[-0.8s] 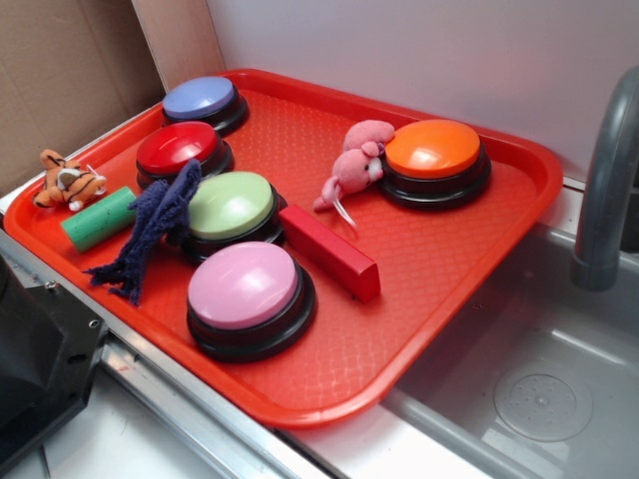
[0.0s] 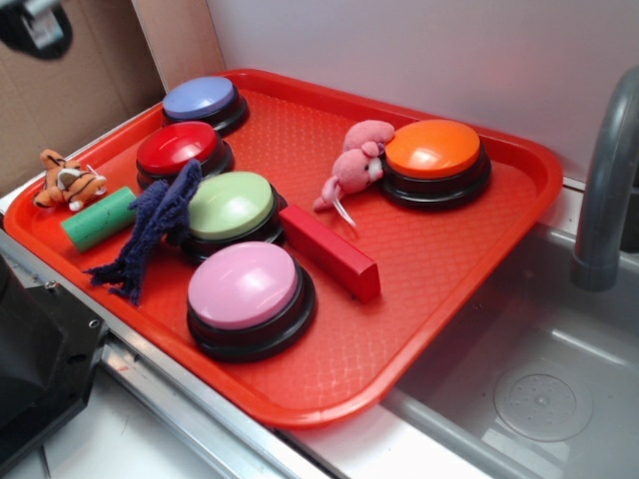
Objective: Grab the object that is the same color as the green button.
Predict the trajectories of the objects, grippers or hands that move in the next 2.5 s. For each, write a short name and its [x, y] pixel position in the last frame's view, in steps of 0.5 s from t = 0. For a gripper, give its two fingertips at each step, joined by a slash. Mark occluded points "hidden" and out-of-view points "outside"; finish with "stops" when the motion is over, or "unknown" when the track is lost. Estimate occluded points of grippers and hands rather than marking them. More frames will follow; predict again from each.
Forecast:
green cylinder block: [101, 219] [101, 219] [101, 219] [101, 218] [102, 217] [89, 143]
robot's right gripper: [5, 37]/[54, 53] [57, 125]/[100, 143] [91, 182]/[128, 209] [95, 212]/[131, 240] [100, 216]/[130, 235] [86, 132]/[127, 146]

